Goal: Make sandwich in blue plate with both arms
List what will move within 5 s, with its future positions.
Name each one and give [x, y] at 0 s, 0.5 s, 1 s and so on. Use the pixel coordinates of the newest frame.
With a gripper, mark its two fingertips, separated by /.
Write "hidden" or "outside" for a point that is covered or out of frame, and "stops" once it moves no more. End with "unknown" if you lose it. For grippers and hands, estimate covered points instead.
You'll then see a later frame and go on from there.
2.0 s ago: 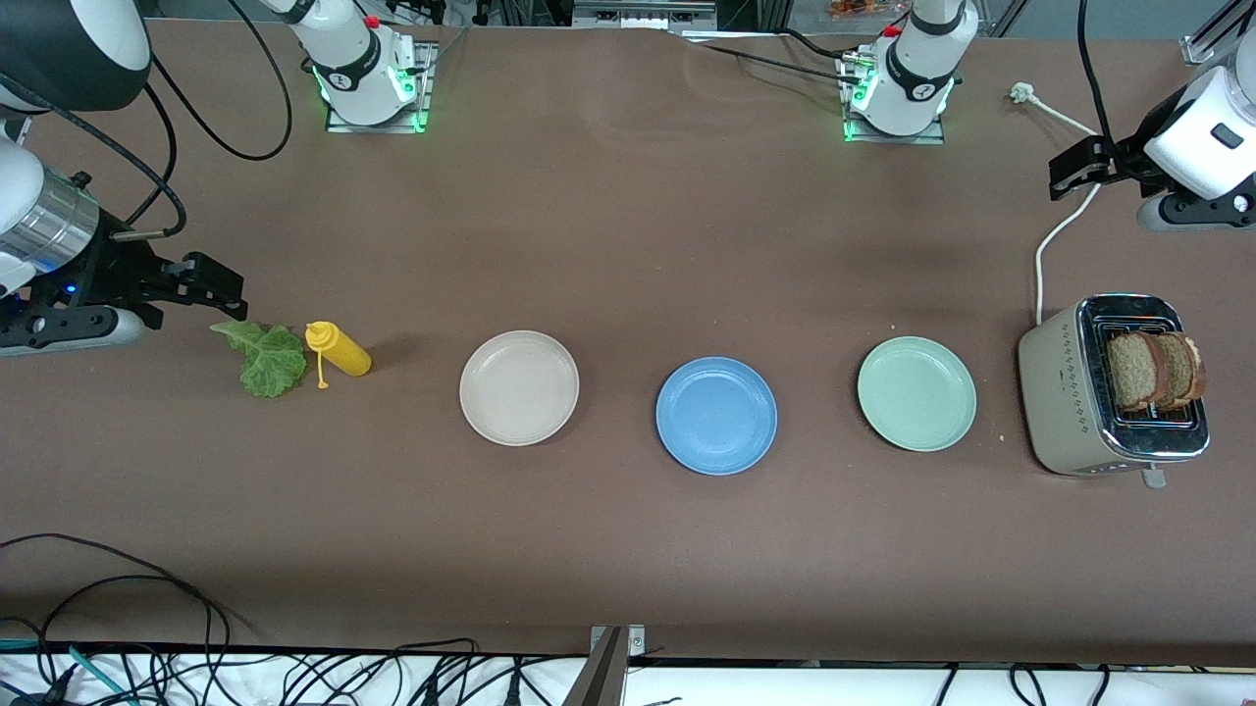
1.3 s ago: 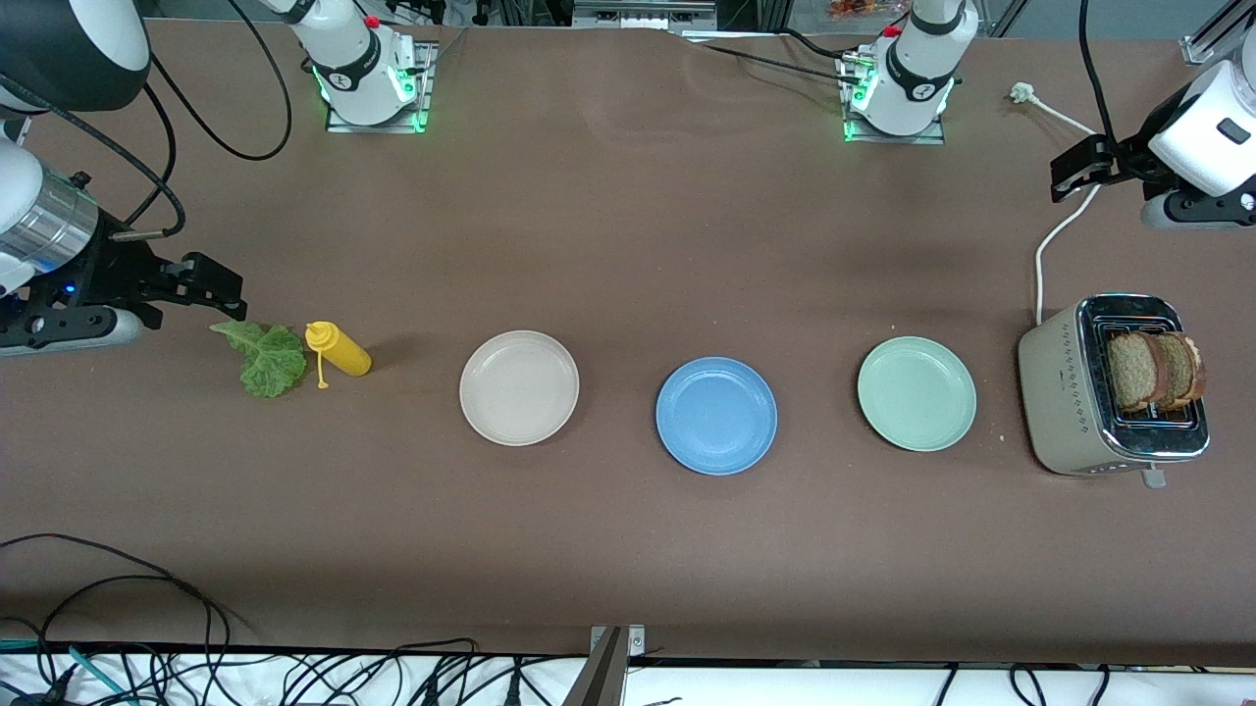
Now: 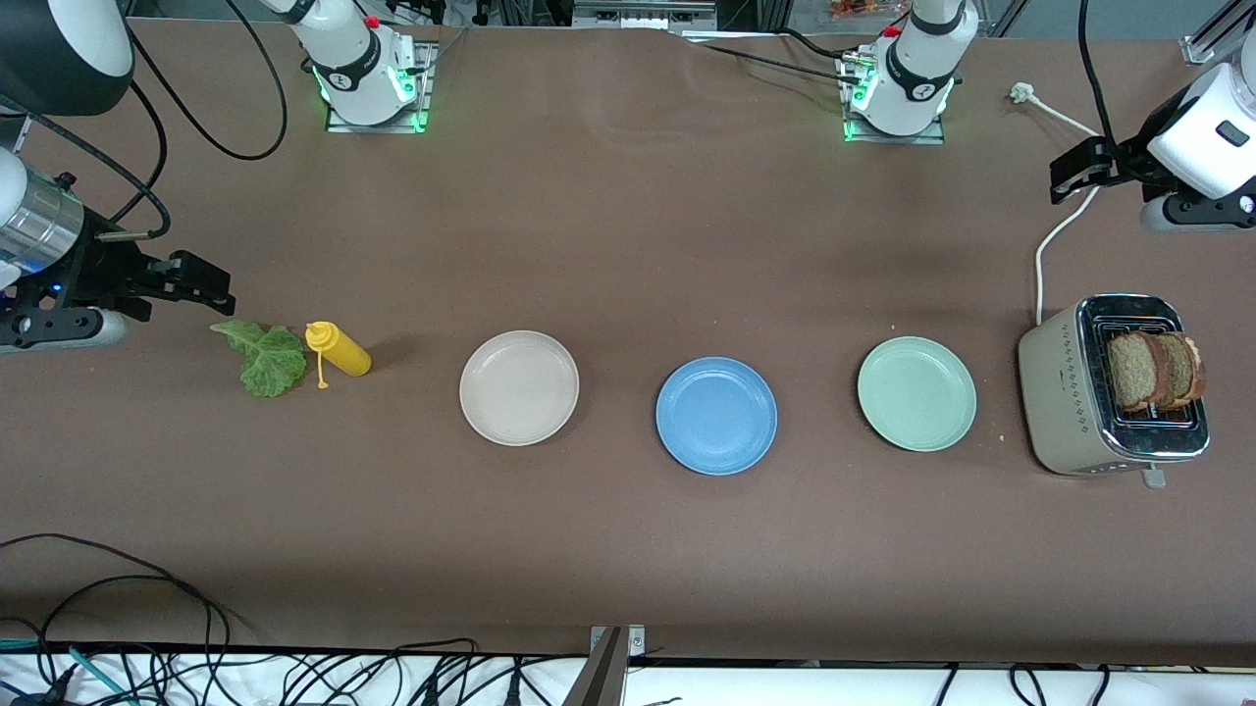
robot's left gripper: [1056, 195]/[1140, 194] [1056, 195]/[1140, 194] [1055, 195]/[1140, 194] [1053, 193]/[1137, 193] [1053, 193]/[1137, 193] [1053, 193]/[1137, 193] [1053, 193]/[1137, 193] [1053, 193]/[1137, 193] [1054, 193]/[1137, 193] [1061, 201]/[1144, 199] [1050, 233]/[1136, 230]

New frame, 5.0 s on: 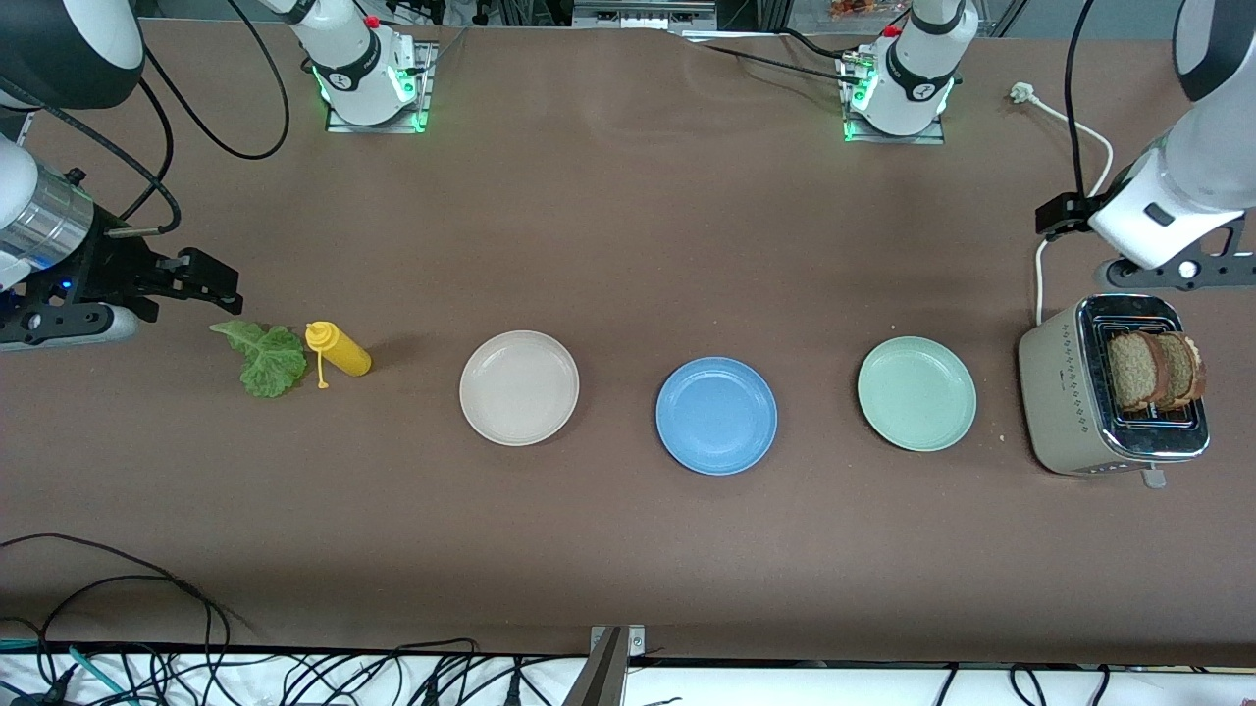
robot's left gripper: [1054, 230]/[1141, 227] [1098, 246]/[1187, 241] [1127, 300]/[1211, 299] [1122, 342]/[1199, 345] [1124, 358]/[1194, 364] [1121, 369]/[1188, 377] [1119, 370]/[1184, 377] [1114, 366]/[1176, 372] [1122, 367]/[1155, 370] [1133, 368]/[1140, 369] [1142, 363]/[1147, 364]

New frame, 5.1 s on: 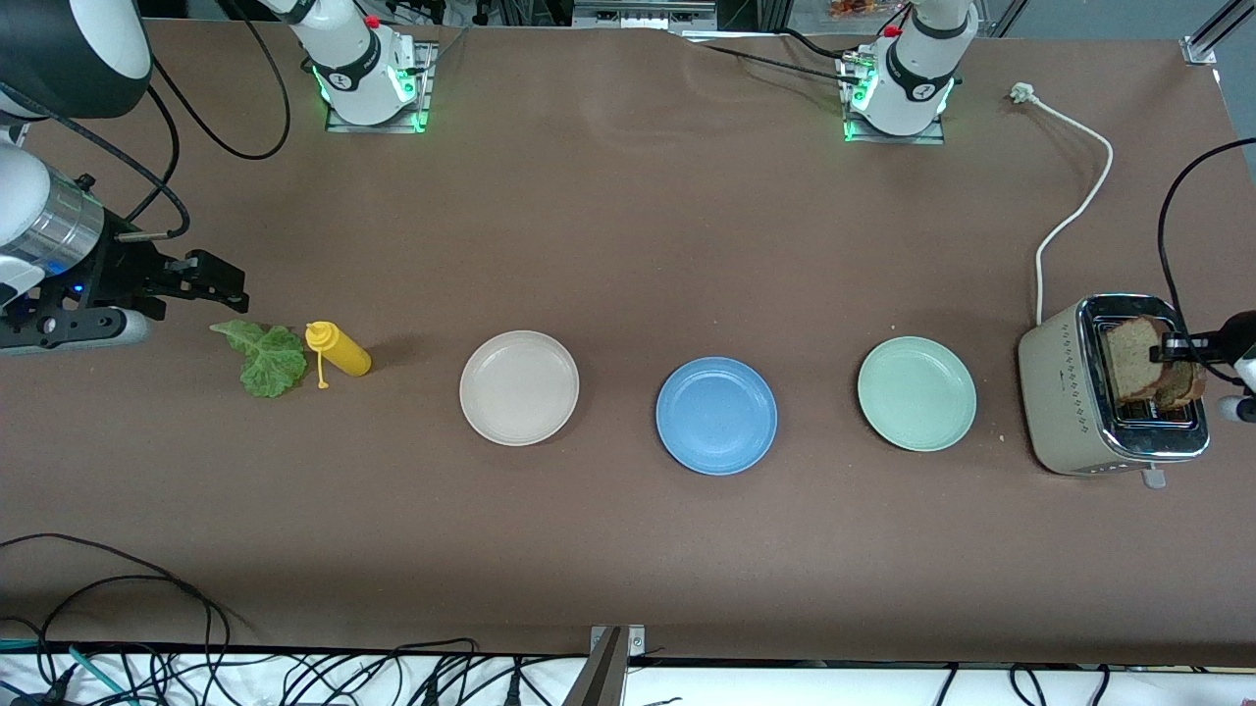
bread slice: [1130, 363] [1153, 331] [1174, 304] [1111, 312] [1042, 322] [937, 333] [841, 339] [753, 357] [724, 375] [710, 388] [697, 400]
robot's left gripper: [1153, 354]/[1158, 355] [1188, 319]/[1194, 320] [1210, 288]/[1216, 289] [1191, 289]/[1197, 290] [1074, 310]/[1079, 311] [964, 319]/[968, 319] [862, 326]/[866, 327] [771, 347]/[774, 347] [740, 363]/[743, 363] [720, 383]/[724, 384] [713, 390]/[717, 390]
robot's right gripper: [165, 312]/[241, 306] [165, 312]/[241, 306] [165, 312]/[241, 306] [165, 312]/[241, 306] [165, 312]/[241, 306] [166, 314]/[241, 307] [175, 321]/[246, 317] [162, 327]/[228, 316] [171, 337]/[229, 316] [188, 339]/[239, 314] [204, 341]/[250, 315]

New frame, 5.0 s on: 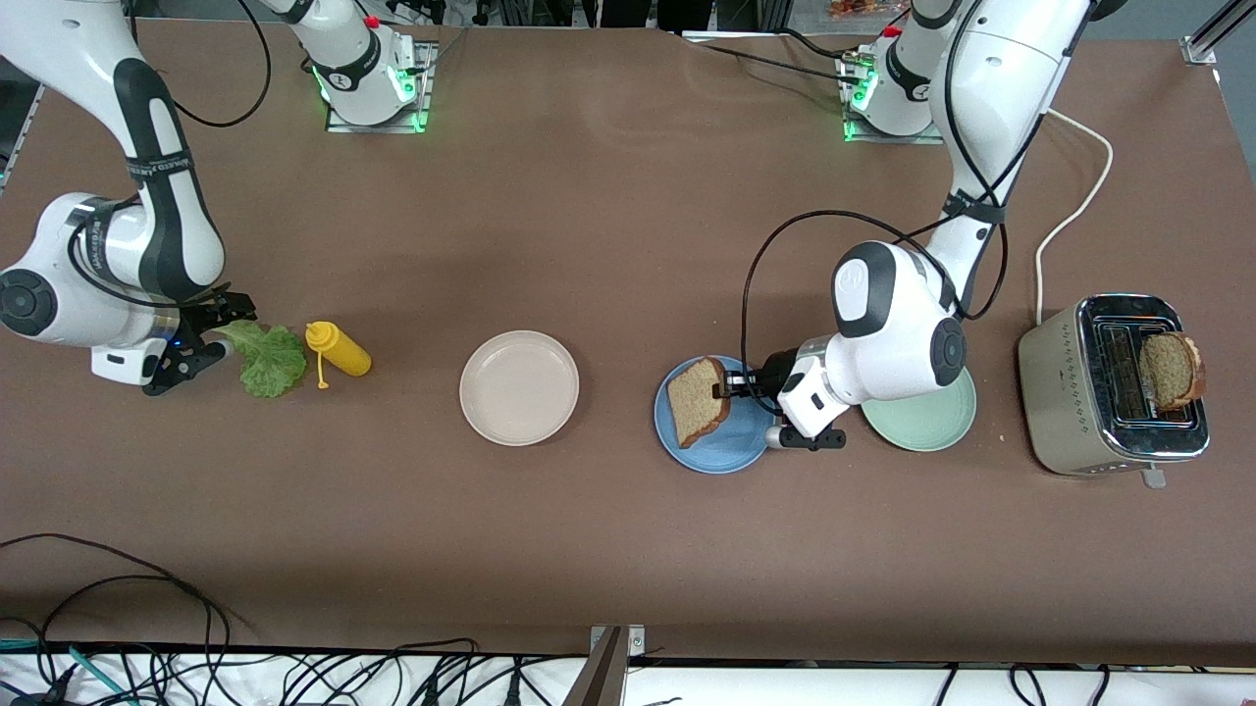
green lettuce leaf: [267, 357] [267, 357] [267, 357] [268, 359] [270, 365] [265, 369] [254, 376] [272, 386] [371, 407] [488, 411] [612, 399]
robot's left gripper: [713, 389]/[717, 390] [713, 391]/[717, 391] [722, 400]/[739, 403] [729, 404]/[767, 417] [759, 414]/[798, 425] [832, 386]/[876, 403] [940, 335]/[995, 357] [1013, 279]/[1081, 297] [1022, 246]/[1095, 248] [1034, 229]/[1110, 223] [1049, 223]/[1127, 214]
robot's right gripper: [202, 341]/[249, 315] [217, 347]/[258, 316] [218, 351]/[256, 318] [234, 347]/[259, 324] [250, 336]/[252, 334] [243, 334]/[245, 332] [215, 333]/[217, 331] [249, 334]/[252, 333] [359, 352]/[362, 350] [479, 363]/[482, 361] [603, 353]/[606, 351]

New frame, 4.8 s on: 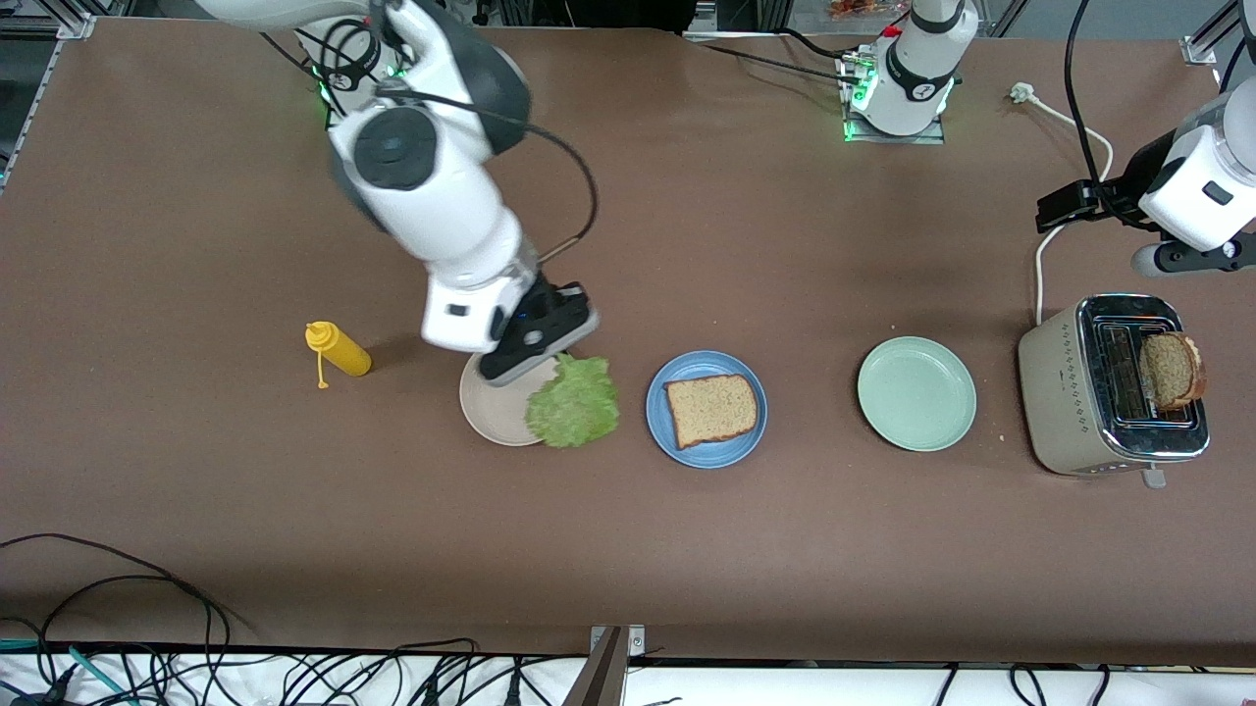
green lettuce leaf: [573, 402] [656, 396] [728, 390] [730, 384] [725, 396] [719, 408] stops
robot's left gripper: [1041, 223]/[1118, 216] [1061, 223]/[1141, 214] [1096, 224]/[1178, 210] [1101, 225]/[1183, 210] [1103, 225]/[1185, 210] [1103, 225]/[1185, 210] [1103, 225]/[1185, 210] [1104, 225]/[1186, 210] stops
robot's right gripper: [556, 355]/[559, 353] [647, 365]/[649, 363] [687, 375]/[689, 373] [690, 372]/[691, 370] [682, 392]/[684, 390] [680, 398]/[691, 383] [671, 410]/[699, 370] [629, 398]/[670, 356] [517, 353]/[575, 314] [315, 311]/[393, 292] [219, 307]/[296, 295]

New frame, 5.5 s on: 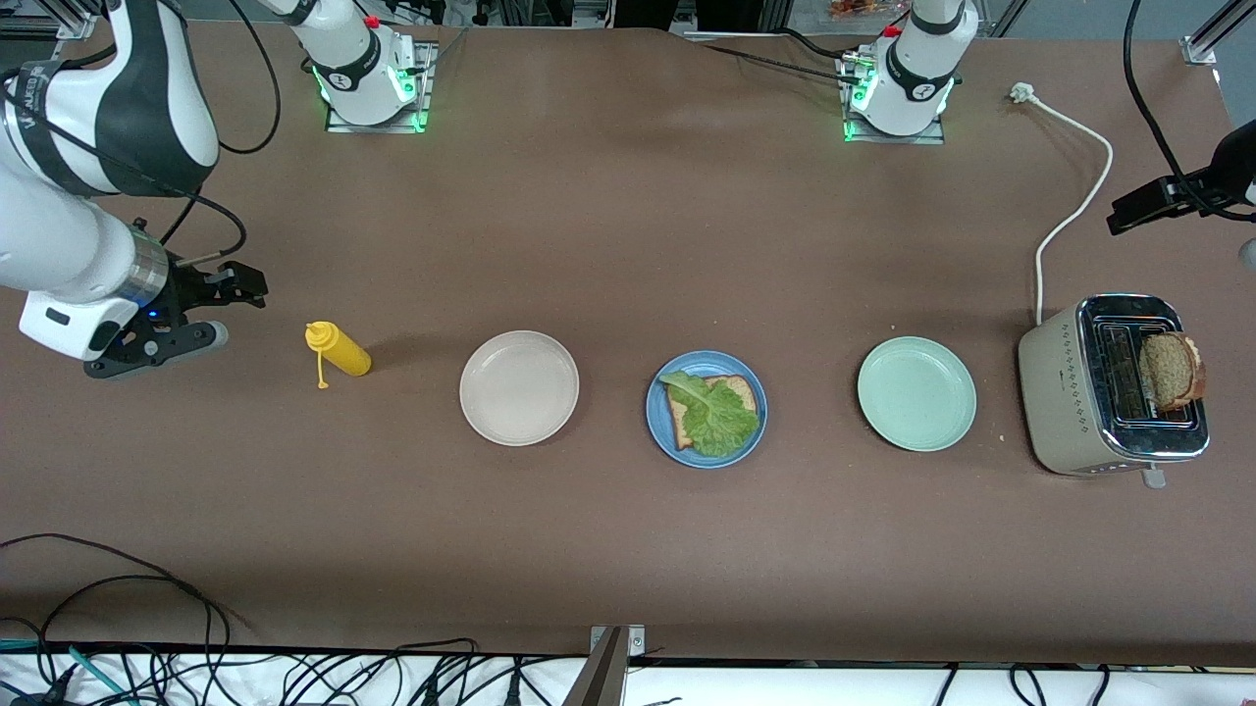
robot's right gripper: [187, 323]/[256, 301] [209, 332]/[257, 295] [228, 340]/[260, 291] [259, 344]/[278, 290] [290, 349]/[303, 296] [314, 365]/[326, 313] [324, 380]/[336, 329] [340, 387]/[352, 335] [353, 379]/[360, 347] [356, 379]/[358, 369] [365, 382]/[366, 378]

